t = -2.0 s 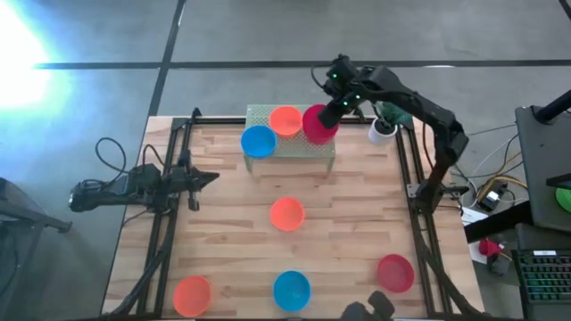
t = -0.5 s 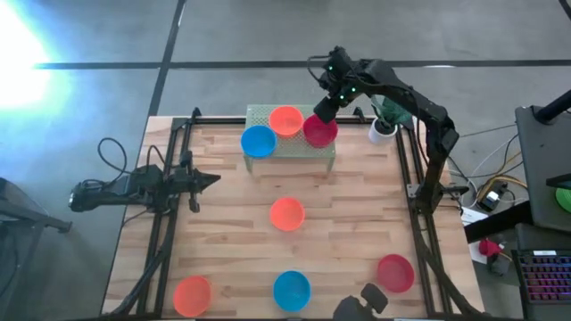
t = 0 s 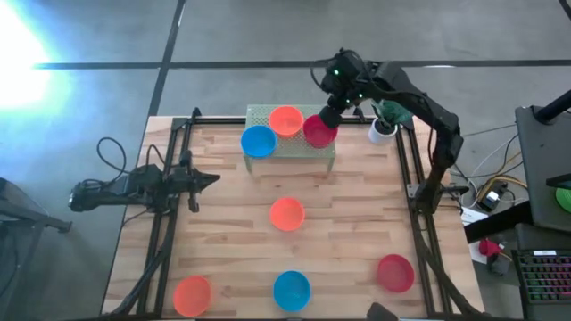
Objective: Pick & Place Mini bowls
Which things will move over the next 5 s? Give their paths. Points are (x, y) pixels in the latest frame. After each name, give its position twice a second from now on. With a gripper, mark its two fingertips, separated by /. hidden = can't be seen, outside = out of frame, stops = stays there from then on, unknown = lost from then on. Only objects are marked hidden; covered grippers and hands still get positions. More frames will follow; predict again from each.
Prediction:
robot's left gripper: (221, 178)/(221, 178) (224, 178)/(224, 178) (219, 192)/(219, 192) (208, 222)/(208, 222) (198, 244)/(198, 244) (195, 249)/(195, 249) (196, 249)/(196, 251) (199, 265)/(197, 270) (203, 275)/(201, 279) (203, 279)/(201, 283) (201, 284)/(201, 284)
robot's right gripper: (329, 105)/(329, 105) (323, 123)/(323, 123) (322, 146)/(322, 146) (328, 151)/(328, 151) (325, 166)/(325, 166) stops

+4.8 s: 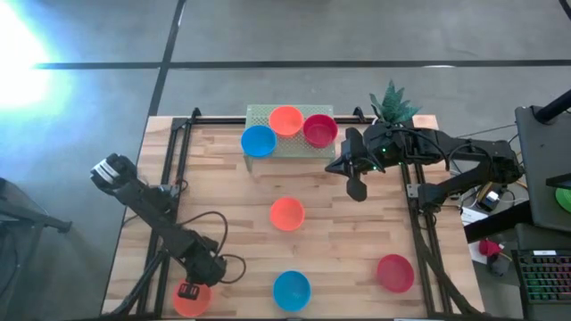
orange mini bowl: (192, 296) (200, 280) (211, 254) (235, 184) (259, 122) (277, 109) (282, 111) (283, 115) stops
robot's left gripper: (203, 281)/(201, 285) (202, 283)/(202, 283) (214, 240)/(214, 241) (231, 170)/(231, 170) (250, 105)/(250, 105) (272, 94)/(272, 94) (275, 100)/(275, 100) (275, 104)/(275, 104) (276, 102)/(277, 105) (278, 96)/(280, 99) (282, 100)/(282, 100)

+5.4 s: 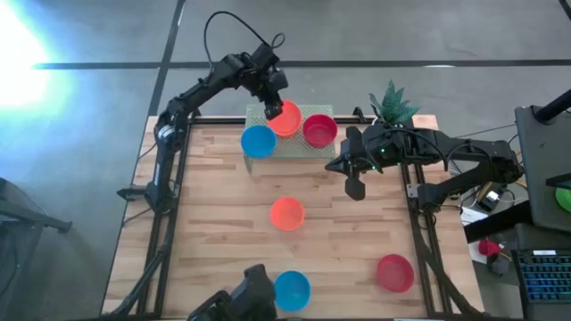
crimson mini bowl: (395, 273) (395, 273) (395, 273) (395, 273) (395, 273) (395, 273) (395, 273) (395, 272) (395, 270) (394, 267) (382, 240)
robot's left gripper: (282, 104)/(282, 104) (287, 97)/(287, 97) (287, 96)/(287, 96) (286, 111)/(286, 111) (274, 141)/(274, 141) (261, 150)/(261, 150) stops
robot's right gripper: (326, 168)/(326, 168) (326, 168)/(326, 168) (326, 168)/(326, 168) (337, 180)/(337, 180) (357, 212)/(357, 212) (375, 234)/(375, 234) (385, 242)/(387, 241) (377, 267)/(382, 265) (376, 275)/(381, 273) (375, 276)/(377, 275) (390, 257)/(390, 257)

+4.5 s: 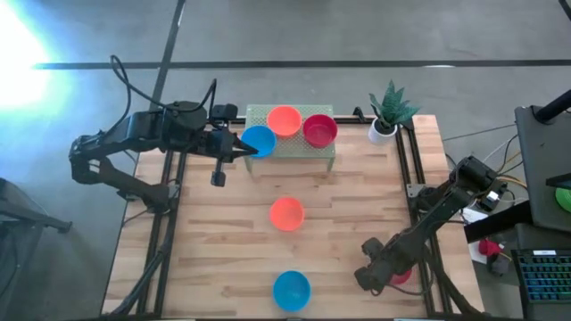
crimson mini bowl: (394, 267) (382, 240) (371, 212) (353, 177) (332, 137) (323, 125) (321, 125) stops
robot's right gripper: (375, 276)/(377, 275) (390, 257)/(390, 257) (371, 236)/(371, 236) (344, 191)/(344, 191) (335, 150)/(335, 150) (326, 133)/(326, 133) (325, 138)/(325, 138) (327, 137)/(327, 137) (325, 138)/(325, 138) stops

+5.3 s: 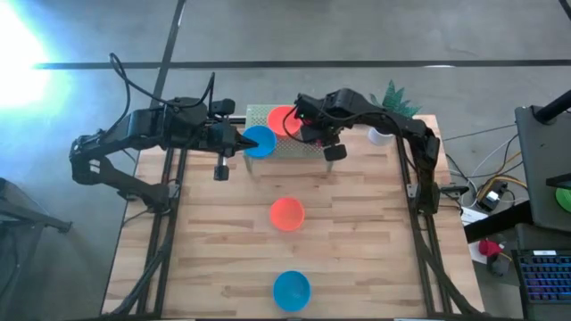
robot's left gripper: (256, 143)/(256, 143) (256, 141)/(256, 141) (256, 142)/(256, 142) (258, 165)/(258, 165) (263, 197)/(263, 197) (265, 202)/(264, 206) (273, 209)/(272, 213) (277, 203)/(278, 206) (277, 202)/(278, 205) (277, 204)/(279, 207) (278, 207)/(280, 210)
robot's right gripper: (324, 140)/(323, 134) (325, 131)/(324, 128) (329, 137)/(329, 137) (328, 158)/(328, 158) (332, 162)/(332, 162) stops

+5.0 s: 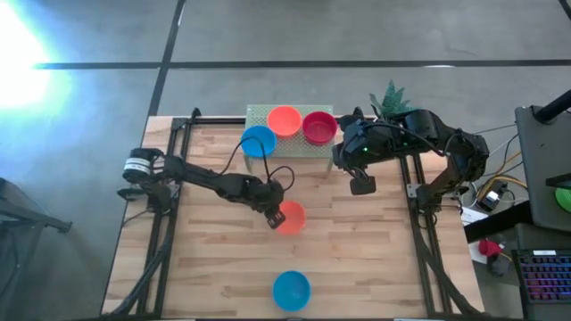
orange mini bowl: (288, 218) (284, 220) (288, 210) (284, 153) (276, 111) (282, 111) (284, 112) (284, 115) stops
robot's left gripper: (278, 207)/(280, 210) (279, 209)/(280, 209) (284, 197)/(284, 197) (277, 141)/(277, 141) (265, 101)/(265, 101) (273, 99)/(273, 99) (274, 103)/(275, 103) (274, 102)/(275, 103) (275, 92)/(279, 95) (279, 95)/(279, 95) (279, 99)/(279, 99)

